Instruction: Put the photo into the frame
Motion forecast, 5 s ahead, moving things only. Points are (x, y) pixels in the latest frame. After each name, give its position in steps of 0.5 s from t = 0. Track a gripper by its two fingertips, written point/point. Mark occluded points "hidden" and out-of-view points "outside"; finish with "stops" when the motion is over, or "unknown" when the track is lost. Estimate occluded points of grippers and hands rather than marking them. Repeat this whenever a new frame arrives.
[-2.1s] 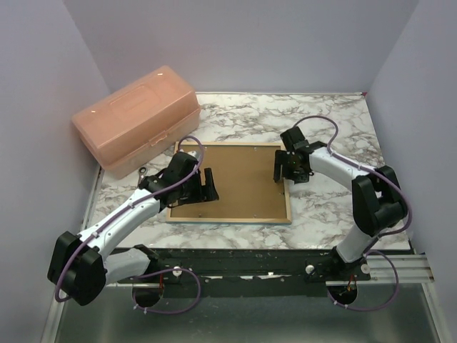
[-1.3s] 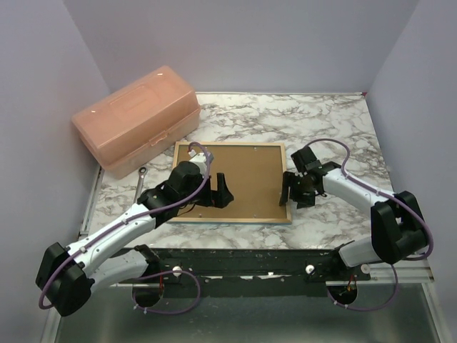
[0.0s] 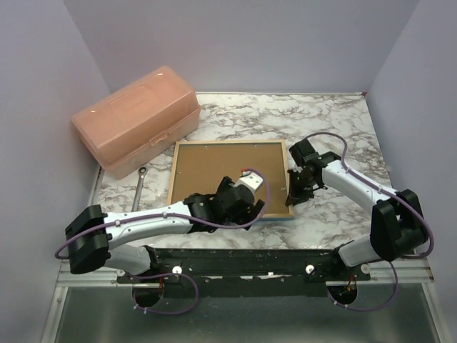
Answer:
blue picture frame with photo: (230, 180) (229, 178) (228, 176) (227, 172) (220, 166) (213, 162) (211, 160) (211, 161) (213, 164) (215, 169) (215, 174)
robot's left gripper: (229, 198)/(251, 214) (239, 205)/(256, 225) (222, 201)/(236, 215) (221, 205)/(225, 210) (213, 198)/(218, 204) (199, 195)/(206, 200) (198, 196)/(204, 202) (200, 198)/(206, 204) (200, 200)/(206, 205) (199, 197)/(206, 204) (194, 182)/(220, 199)
robot's right gripper: (289, 203)/(291, 204) (291, 199)/(293, 199) (290, 198)/(292, 198) (285, 187)/(292, 188) (280, 161)/(300, 161) (276, 163)/(290, 146) (276, 192)/(282, 159) (267, 182)/(266, 155) (254, 184)/(251, 164) (256, 178)/(254, 168) (265, 190)/(263, 183)

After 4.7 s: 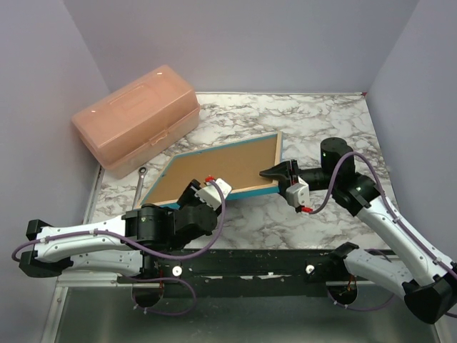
robot's left gripper: (198, 191)/(213, 202) (193, 178)/(220, 195) (191, 167)/(220, 183) (203, 172)/(230, 185) (227, 176)/(252, 185) (229, 200)/(251, 204) (229, 202)/(250, 205) (231, 191)/(253, 193) (213, 138)/(234, 132) (214, 166)/(238, 160) (205, 168)/(230, 164)
robot's right gripper: (261, 183)/(259, 175) (265, 189)/(264, 182) (269, 185)/(269, 177) (264, 180)/(266, 176) (279, 180)/(283, 179) (273, 176)/(277, 178) (272, 178)/(290, 183) (282, 169)/(302, 176) (269, 189)/(288, 197) (261, 202)/(268, 204) (286, 199)/(286, 199)

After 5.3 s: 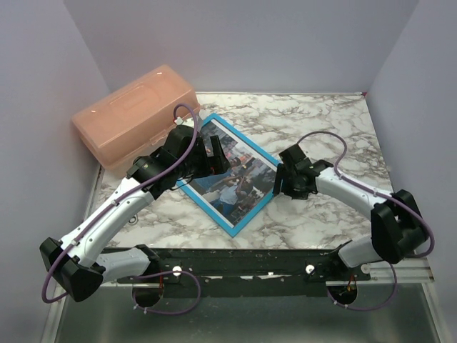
blue picture frame with photo: (223, 174) (223, 174) (223, 178) (224, 182) (236, 186) (241, 186) (241, 186) (242, 184) (248, 173) stops
robot's left gripper: (203, 168)/(229, 164) (202, 169)/(227, 165) (201, 170)/(227, 166) (201, 170)/(226, 167) (188, 183)/(213, 178) (169, 197)/(194, 191) (174, 204)/(198, 198) (178, 204)/(201, 198) (189, 203)/(211, 197) (191, 203)/(214, 198) (175, 189)/(200, 183)
robot's right gripper: (275, 193)/(293, 197) (261, 196)/(280, 202) (265, 197)/(272, 199) (279, 193)/(280, 193) (294, 188)/(304, 189) (283, 194)/(306, 199) (278, 199)/(300, 207) (278, 197)/(299, 204) (283, 177)/(304, 184) (286, 173)/(307, 181) (296, 157)/(318, 166)

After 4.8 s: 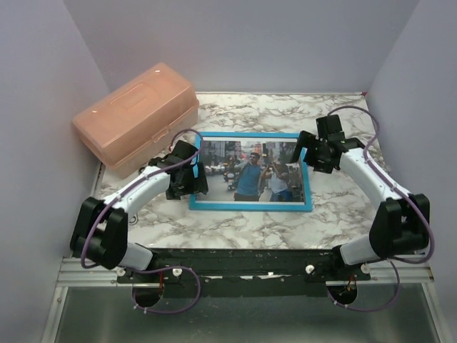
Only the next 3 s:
robot's left gripper: (181, 197)/(205, 192) (169, 180)/(192, 175) (154, 178)/(180, 178) (143, 172)/(169, 170) (140, 160)/(166, 160) (138, 153)/(164, 151) (138, 154)/(164, 152)
robot's right gripper: (292, 160)/(315, 169) (302, 160)/(325, 167) (314, 172)/(337, 177) (312, 173)/(335, 177) (305, 166)/(329, 168) (310, 160)/(333, 164) (311, 156)/(333, 160)

